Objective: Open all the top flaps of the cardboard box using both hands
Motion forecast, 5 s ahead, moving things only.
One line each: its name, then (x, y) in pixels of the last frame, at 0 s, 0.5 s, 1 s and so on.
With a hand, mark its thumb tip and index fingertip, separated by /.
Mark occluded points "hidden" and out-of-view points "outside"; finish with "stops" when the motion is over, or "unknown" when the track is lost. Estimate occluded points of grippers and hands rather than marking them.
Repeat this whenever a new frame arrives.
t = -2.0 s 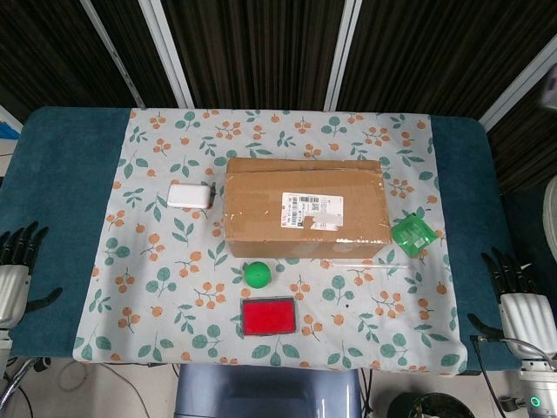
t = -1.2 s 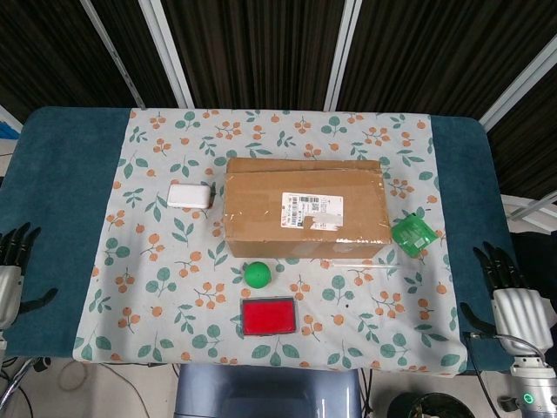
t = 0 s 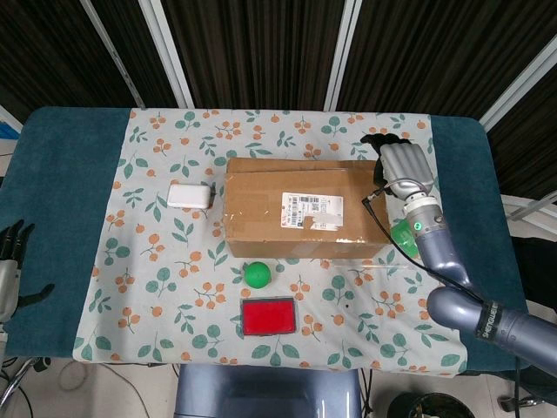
brown cardboard box: (306, 208) (306, 208) (306, 208) (306, 208) (306, 208) (306, 208) (306, 208) (306, 209) (305, 221) stops
left hand: (53, 286)/(34, 225) (53, 284)/(32, 223) (53, 283)/(31, 222) (53, 282)/(31, 222) (54, 283)/(33, 222) (55, 284)/(34, 223) (56, 285)/(34, 224) (56, 285)/(35, 225) (56, 286)/(36, 225) (56, 283)/(39, 222) (97, 257)/(92, 194)
right hand: (377, 181)/(361, 140) (360, 181)/(347, 153) (358, 187)/(346, 165) (351, 187)/(338, 164) (339, 188)/(325, 164) (335, 190)/(319, 171) (345, 205)/(327, 187) (350, 236)/(331, 218) (364, 246)/(341, 219) (439, 252)/(449, 184) (473, 281)/(495, 222)

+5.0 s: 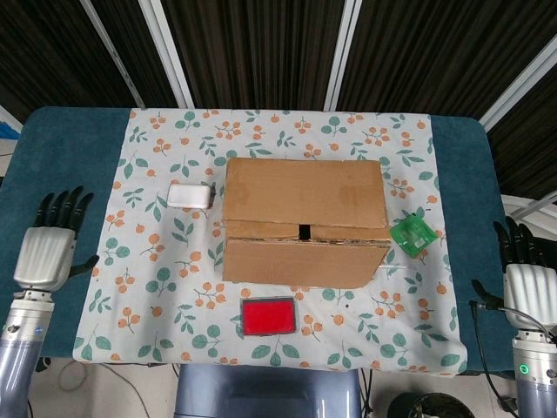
brown cardboard box: (305, 221) (305, 221) (305, 221) (305, 221) (305, 220) (307, 198) (305, 221) stops
left hand: (97, 257)/(92, 194) (187, 218)/(202, 160) (239, 228)/(265, 177) (243, 217)/(269, 166) (251, 175)/(275, 130) (242, 120)/(263, 73) (240, 111)/(253, 66) (271, 145)/(297, 105) (298, 214)/(327, 197) (306, 224)/(332, 211) (306, 223)/(329, 212)
right hand: (473, 281)/(495, 222) (471, 287)/(496, 230) (471, 286)/(499, 230) (468, 285)/(497, 229) (469, 285)/(498, 229) (473, 286)/(504, 231) (478, 286)/(510, 233) (473, 286)/(505, 232) (476, 283)/(509, 229) stops

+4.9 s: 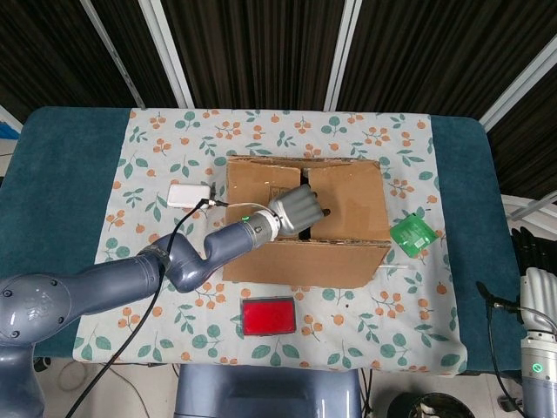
brown cardboard box: (305, 221) (302, 222) (301, 222) (300, 221) (299, 220) (297, 219) (282, 218) (289, 221) stops
left hand: (306, 224)/(329, 212) (303, 222)/(330, 208) (300, 218)/(329, 202) (291, 211)/(318, 193) (274, 206)/(301, 185) (229, 202)/(256, 175) (154, 204)/(183, 173) (115, 209)/(144, 172) (74, 247)/(63, 185) (52, 264)/(30, 207) (53, 264)/(28, 207)
right hand: (478, 282)/(512, 229) (479, 282)/(513, 229) (480, 281)/(513, 229) (477, 282)/(511, 230) (475, 283)/(508, 231) (475, 283)/(508, 231) (472, 285)/(505, 232) (474, 285)/(507, 232) (466, 271)/(487, 214) (390, 212)/(370, 168) (319, 221)/(298, 194)

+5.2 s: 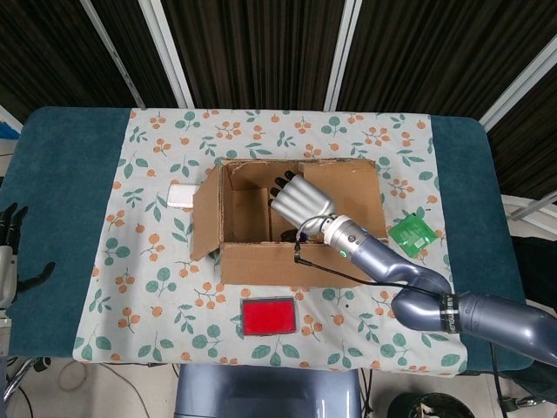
brown cardboard box: (291, 221) (291, 221) (291, 221) (293, 220) (295, 219) (301, 219) (305, 219) (308, 217) (310, 217) (311, 216) (316, 214)
right hand: (291, 225)/(270, 204) (299, 225)/(284, 207) (308, 226)/(294, 207) (320, 221)/(304, 201) (334, 216)/(318, 194) (344, 212)/(328, 190) (352, 211)/(335, 188) (362, 210)/(347, 186) (372, 208)/(356, 183) (384, 203)/(368, 176) (408, 195)/(392, 168)

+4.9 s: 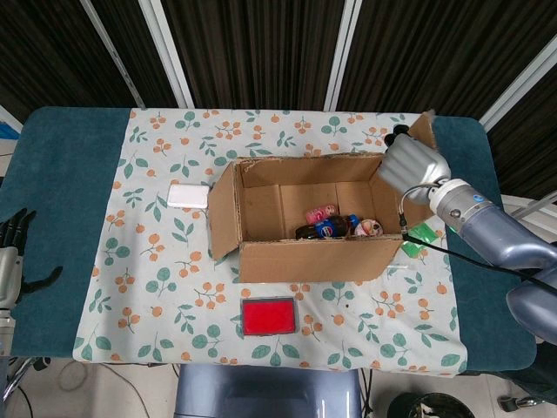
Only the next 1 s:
right hand: (404, 196)/(388, 168) (423, 193)/(407, 165) (437, 181)/(416, 145)

